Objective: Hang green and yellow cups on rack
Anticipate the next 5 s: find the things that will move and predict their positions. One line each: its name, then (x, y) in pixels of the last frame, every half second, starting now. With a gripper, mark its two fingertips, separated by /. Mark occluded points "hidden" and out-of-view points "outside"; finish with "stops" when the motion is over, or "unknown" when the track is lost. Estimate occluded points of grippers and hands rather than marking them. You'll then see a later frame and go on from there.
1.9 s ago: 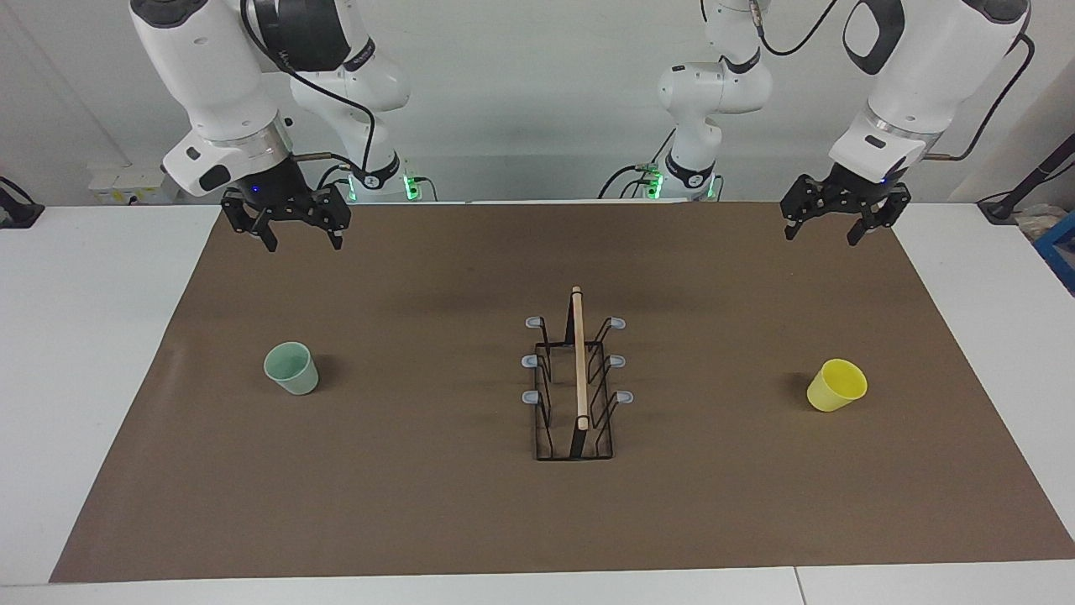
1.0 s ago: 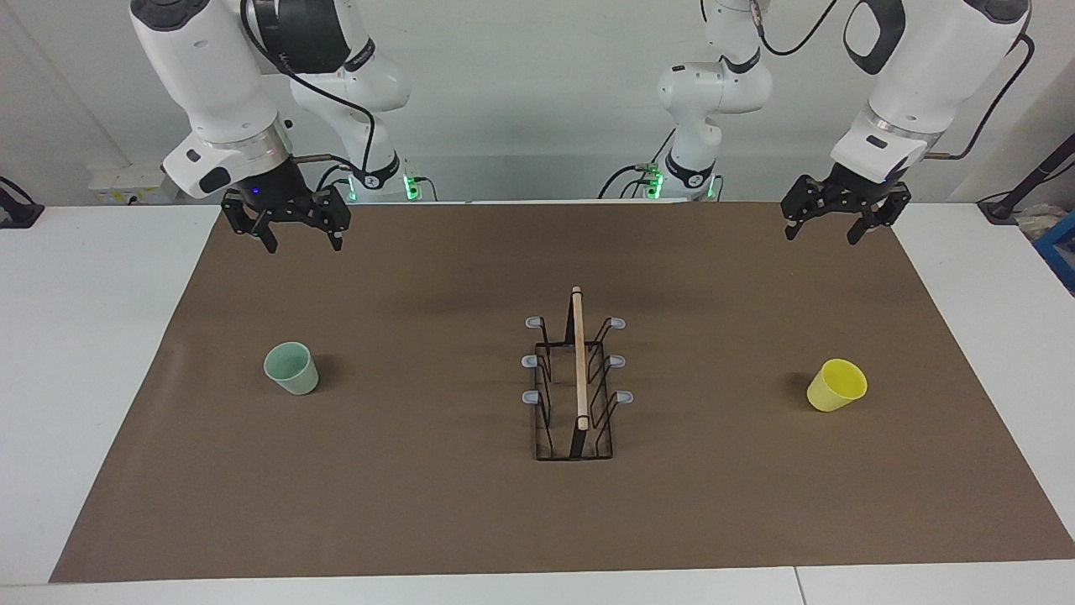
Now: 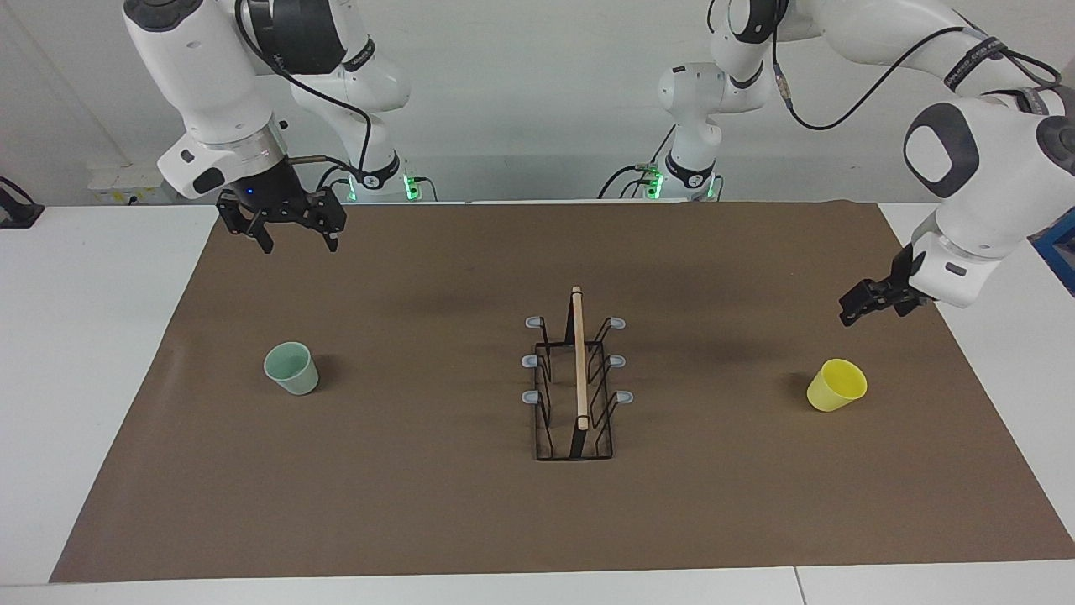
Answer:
yellow cup: (836, 385) (836, 385) (836, 385) (836, 385) (836, 385) (836, 385) (836, 385) (832, 389) (824, 386) (811, 355) (782, 336)
robot's left gripper: (847, 320)/(897, 311) (873, 385)/(898, 355) (881, 426)/(888, 386) (895, 428)/(880, 385) (887, 412)/(860, 370) (857, 401)/(825, 362) (850, 413)/(815, 376) (829, 419)/(805, 393) (816, 420)/(794, 393) (830, 388)/(811, 362) (793, 368)/(784, 340)
robot's right gripper: (272, 248)/(332, 247) (263, 248)/(324, 248) (235, 258)/(298, 243) (219, 267)/(275, 240) (239, 289)/(280, 257) (287, 333)/(308, 296) (306, 357)/(317, 318) (329, 375)/(333, 336) (328, 392)/(328, 354) (311, 397)/(309, 360) (306, 397)/(302, 360)

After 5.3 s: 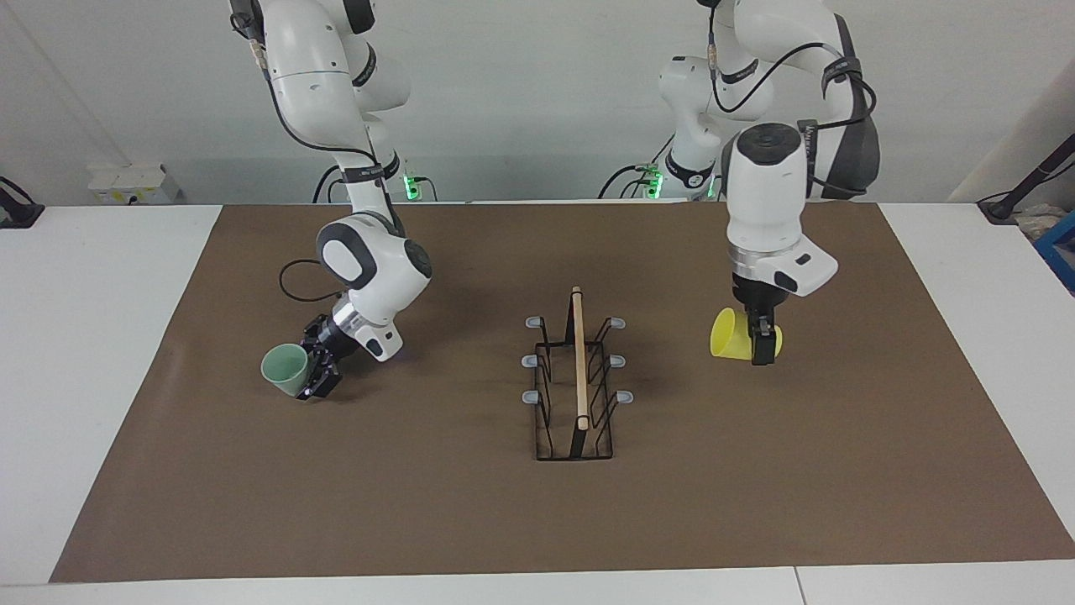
green cup: (289, 370) (279, 366) (277, 365) (281, 356) (286, 345) (317, 334) (381, 318) (435, 297) (465, 283) (451, 273) (453, 274)
yellow cup: (744, 336) (701, 311) (667, 316) (643, 326) (622, 334) (608, 339) stops
robot's left gripper: (753, 361)/(750, 334) (716, 332)/(724, 308) (676, 337)/(693, 314) (644, 339)/(664, 318) (628, 333)/(657, 303) (678, 324)/(709, 288) (758, 340)/(791, 304) (816, 343)/(855, 312) (831, 336)/(876, 315) (829, 297)/(880, 286) (823, 259)/(877, 256)
robot's right gripper: (299, 397)/(296, 360) (288, 398)/(285, 361) (285, 396)/(283, 370) (281, 394)/(279, 369) (280, 375)/(286, 351) (324, 367)/(337, 343) (394, 348)/(411, 324) (450, 325)/(470, 300) (474, 313)/(489, 284) (464, 294)/(479, 264) (461, 291)/(477, 261)

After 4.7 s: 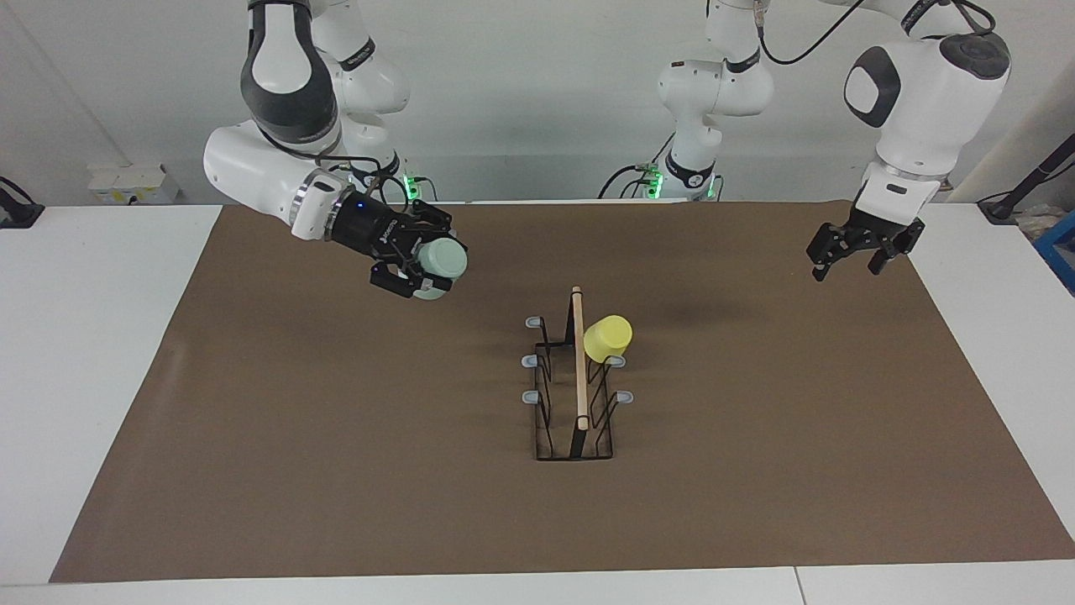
green cup: (438, 267) (466, 280) (525, 280) (534, 302) (539, 310) (542, 319) (541, 327) (536, 338) stops
robot's left gripper: (821, 277)/(873, 271) (831, 246)/(886, 246) (816, 243)/(872, 246) stops
robot's right gripper: (455, 286)/(470, 255) (480, 296)/(497, 268) (534, 302)/(553, 275) (545, 319)/(564, 293) (547, 325)/(565, 300) (555, 339)/(573, 312) (550, 341)/(571, 311) (543, 343)/(570, 305) (547, 315)/(579, 280) (522, 312)/(550, 283) (477, 320)/(496, 287)

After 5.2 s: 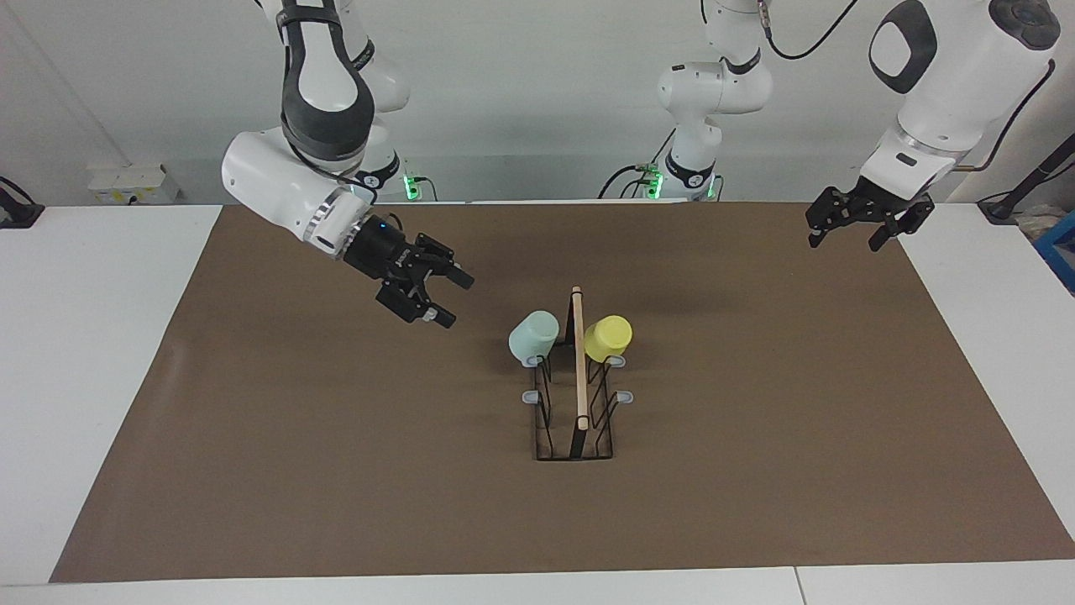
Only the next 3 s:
robot's right gripper: (452, 321)/(469, 286) (398, 298)/(404, 259) (375, 293)/(395, 248) (339, 277)/(378, 239) (289, 257)/(342, 234) (251, 254)/(307, 241) (256, 249)/(313, 243)

